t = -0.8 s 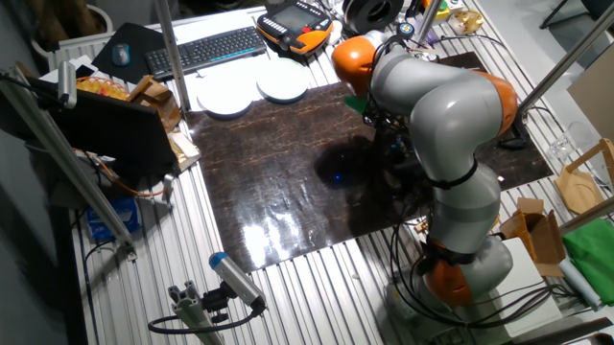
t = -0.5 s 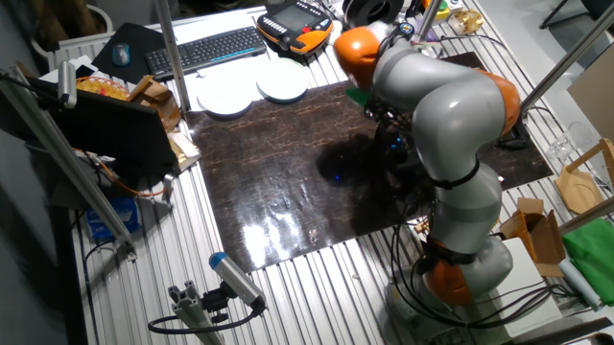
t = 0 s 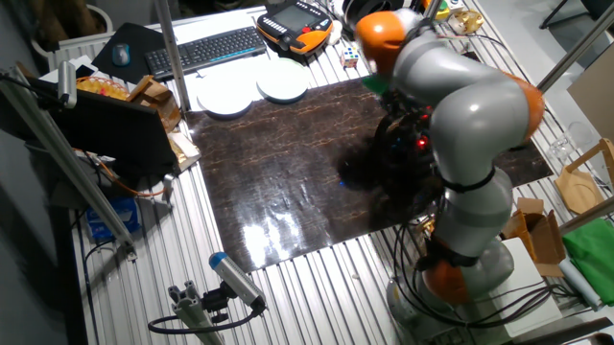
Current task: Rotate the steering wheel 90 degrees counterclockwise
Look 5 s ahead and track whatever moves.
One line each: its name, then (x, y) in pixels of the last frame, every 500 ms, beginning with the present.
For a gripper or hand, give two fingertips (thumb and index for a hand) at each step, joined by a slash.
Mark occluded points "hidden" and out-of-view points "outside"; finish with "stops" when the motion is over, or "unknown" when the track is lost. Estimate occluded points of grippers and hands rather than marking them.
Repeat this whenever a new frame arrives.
human hand: outside outside outside (220, 11)/(218, 17) (219, 14)/(217, 22) (219, 15)/(217, 23) (219, 15)/(217, 23) (219, 15)/(217, 23) (219, 16)/(217, 24) (222, 19)/(220, 28) (233, 24)/(232, 34)
gripper: (386, 114)/(391, 117) (403, 107)/(403, 107) (405, 106)/(405, 106) (405, 106)/(405, 106) (405, 106)/(405, 106) (405, 106)/(405, 106) (405, 106)/(405, 106) (396, 110)/(396, 110) (385, 113)/(385, 113) (374, 123)/(374, 123) (366, 125)/(366, 125)

